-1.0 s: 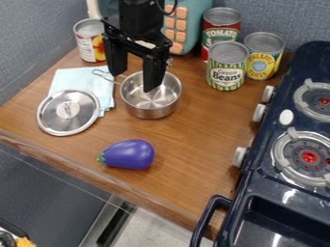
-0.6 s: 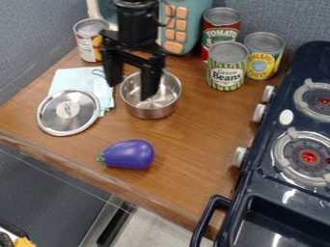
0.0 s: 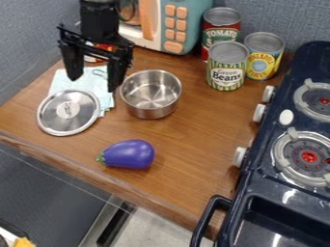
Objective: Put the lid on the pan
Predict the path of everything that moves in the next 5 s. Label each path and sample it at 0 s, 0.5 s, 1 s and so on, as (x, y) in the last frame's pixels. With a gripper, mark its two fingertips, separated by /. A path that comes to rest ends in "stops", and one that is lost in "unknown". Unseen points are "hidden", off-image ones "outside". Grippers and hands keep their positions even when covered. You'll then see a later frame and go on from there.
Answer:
round steel lid: (68, 112) (68, 112) (68, 112) (68, 112) (68, 112) (68, 112) (68, 112) (68, 112) (68, 112) (69, 112) (76, 100)
black robot gripper: (74, 79)/(113, 91) (77, 84)/(119, 89) (56, 85)/(98, 87) (34, 90)/(75, 91) (47, 91)/(85, 97) (50, 95)/(88, 101) (43, 105)/(83, 109) (44, 111)/(83, 113) (49, 112)/(79, 114) (61, 113)/(71, 114) (70, 100)/(76, 101)

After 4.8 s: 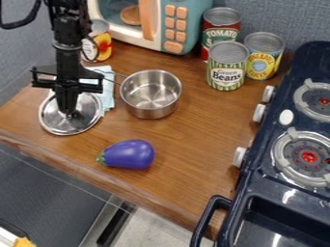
round steel lid: (71, 111) (84, 82) (109, 67) (144, 74) (151, 83) (157, 90) (155, 90) (146, 89) (141, 88) stops
small steel pan: (150, 93) (150, 93) (150, 93) (150, 93) (150, 93) (150, 93) (150, 93) (144, 93) (140, 92) stops
black robot gripper: (64, 112)/(71, 113) (78, 82)/(84, 83) (103, 65)/(109, 67) (136, 71)/(143, 73) (143, 80)/(150, 82) (149, 87)/(155, 89) (147, 87)/(153, 89) (137, 85)/(144, 87) (131, 85)/(138, 87) (125, 75)/(141, 80) (115, 58)/(148, 69)

